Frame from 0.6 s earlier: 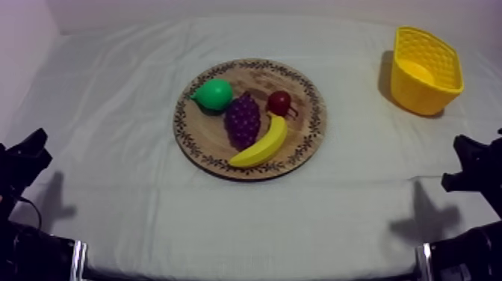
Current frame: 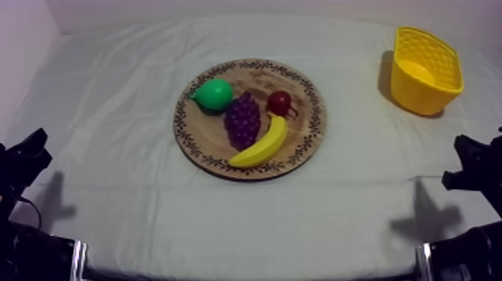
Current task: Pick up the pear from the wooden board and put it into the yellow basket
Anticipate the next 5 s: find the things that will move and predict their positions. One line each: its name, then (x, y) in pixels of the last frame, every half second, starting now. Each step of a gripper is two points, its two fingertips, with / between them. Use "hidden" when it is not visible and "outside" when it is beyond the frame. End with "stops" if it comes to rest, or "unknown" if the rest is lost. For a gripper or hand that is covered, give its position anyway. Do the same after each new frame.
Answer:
robot's right gripper: (457, 144)/(457, 144) (467, 113)/(467, 113) (460, 35)/(460, 35) outside outside (288, 35)/(301, 16) (242, 67)/(264, 29) (211, 106)/(232, 68) (204, 119)/(225, 83) (203, 114)/(224, 80) (212, 107)/(231, 81)

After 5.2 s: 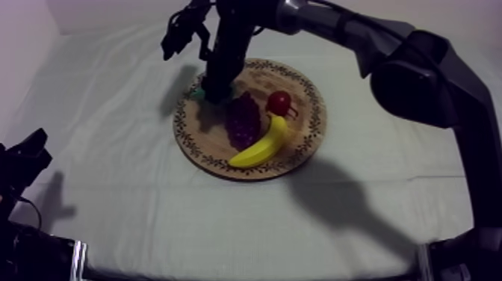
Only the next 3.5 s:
green toy pear: (215, 93) (249, 52) (337, 19) (406, 13) (429, 53) (429, 86) stops
robot's right gripper: (215, 101)/(231, 78) (249, 63)/(269, 40) outside (404, 9)/(430, 11) (417, 42)/(446, 48) (426, 30)/(460, 41) (462, 20)/(477, 25) (477, 84)/(478, 84)

